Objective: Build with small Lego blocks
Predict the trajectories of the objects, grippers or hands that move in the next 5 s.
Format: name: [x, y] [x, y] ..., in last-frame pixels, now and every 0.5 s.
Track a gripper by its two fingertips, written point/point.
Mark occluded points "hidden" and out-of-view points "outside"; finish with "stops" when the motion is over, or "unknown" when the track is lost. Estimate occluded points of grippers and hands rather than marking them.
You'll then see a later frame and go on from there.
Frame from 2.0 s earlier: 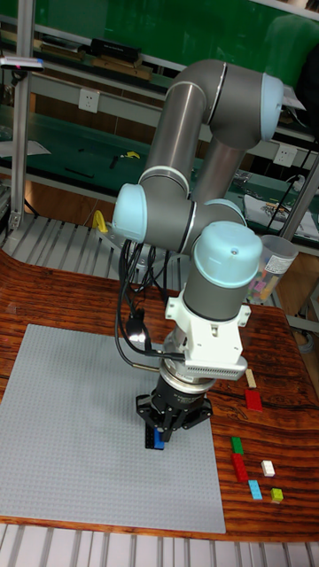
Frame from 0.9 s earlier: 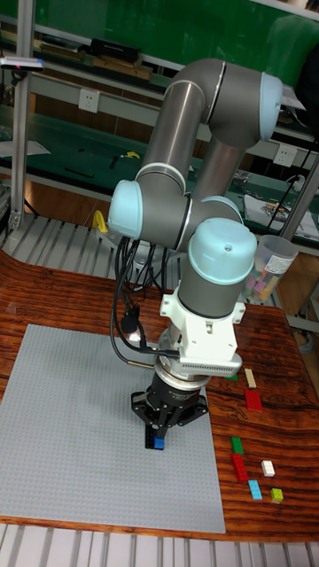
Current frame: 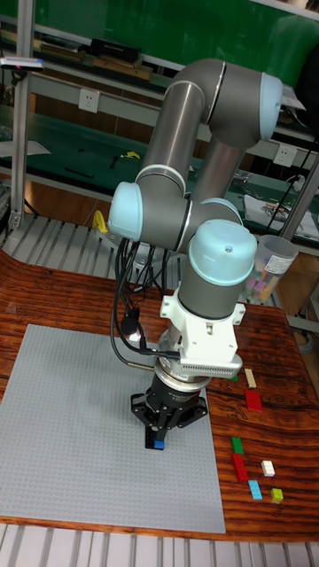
black two-finger gripper: [158, 439]/[162, 439] [159, 441]/[163, 441] [160, 442]/[164, 443] [160, 443]/[164, 444] [160, 442]/[164, 443] [160, 442]/[164, 442] [159, 440]/[164, 441] [158, 438]/[163, 438] [156, 436]/[161, 437] [152, 437]/[156, 438] [149, 438]/[154, 439]

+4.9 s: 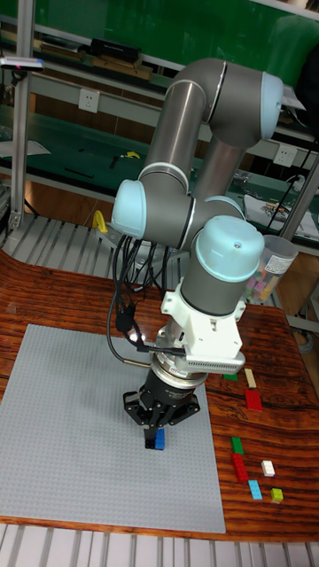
black two-finger gripper: [148, 438]/[153, 439] [153, 438]/[158, 438] [159, 437]/[163, 437] [163, 436]/[167, 437] [163, 437]/[167, 438] [162, 438]/[167, 439] [160, 440]/[164, 440] [157, 441]/[162, 441] [157, 442]/[161, 442] [157, 443]/[161, 443] [156, 445]/[161, 445]

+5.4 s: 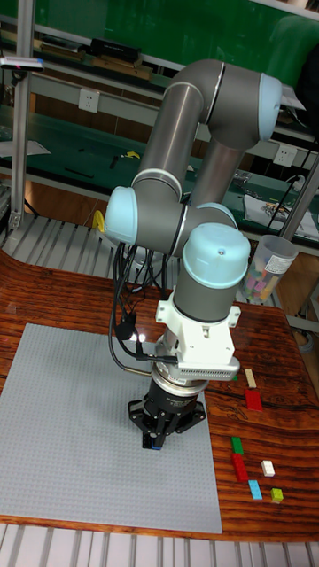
black two-finger gripper: [156, 446]/[160, 446] [155, 441]/[159, 441] [155, 441]/[160, 442] [156, 443]/[161, 443] [157, 444]/[161, 444] [156, 439]/[160, 439] [155, 440]/[159, 440] [154, 442]/[158, 442] [153, 441]/[158, 442] [152, 439]/[157, 440] [151, 437]/[156, 438]

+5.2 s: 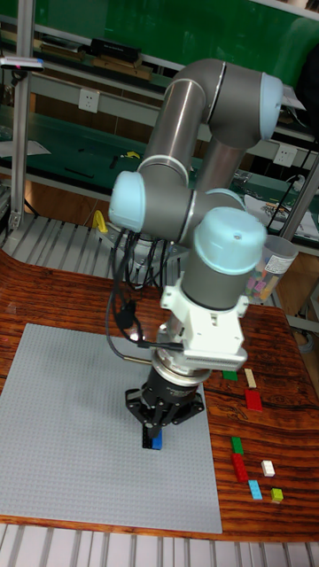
black two-finger gripper: [151, 436]/[156, 437] [165, 438]/[169, 439] [175, 437]/[179, 438] [187, 435]/[191, 436] [200, 435]/[205, 435] [218, 438]/[224, 438] [209, 434]/[237, 433] [218, 445]/[249, 445] [226, 456]/[258, 456] [231, 465]/[263, 464] [231, 469]/[262, 467]

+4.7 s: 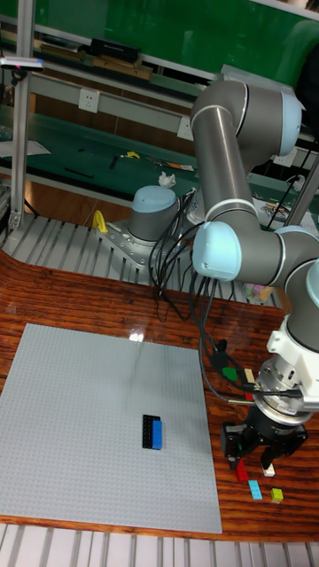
long red Lego brick: [240, 467] [240, 467] [240, 467] [238, 465] [235, 460] [231, 455] [224, 450] [213, 445] [204, 440] [196, 436] [188, 432]
black two-finger gripper: [233, 468]/[265, 467] [230, 469]/[261, 468] [228, 469]/[257, 468] [226, 468]/[252, 466] [225, 463]/[245, 462] [224, 458]/[239, 459] [218, 453]/[231, 454] [207, 448]/[220, 449] [198, 444]/[211, 445] [190, 440]/[203, 441] [182, 436]/[195, 437]

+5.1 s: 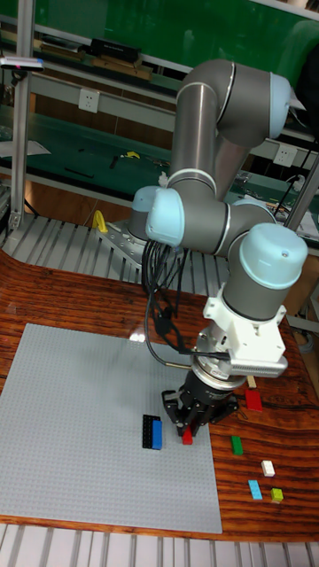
long red Lego brick: [187, 431] [180, 434] [173, 431] [166, 428] [161, 427] [161, 429] [161, 429] [160, 428] [160, 426] [161, 428] [162, 430]
black two-finger gripper: [180, 435]/[193, 436] [174, 437]/[187, 439] [166, 434]/[180, 436] [159, 431]/[172, 433] [154, 430]/[168, 432] [154, 433]/[168, 434] [154, 433]/[167, 435] [153, 432]/[167, 434] [153, 430]/[166, 432] [154, 432]/[168, 433] [156, 434]/[169, 435]

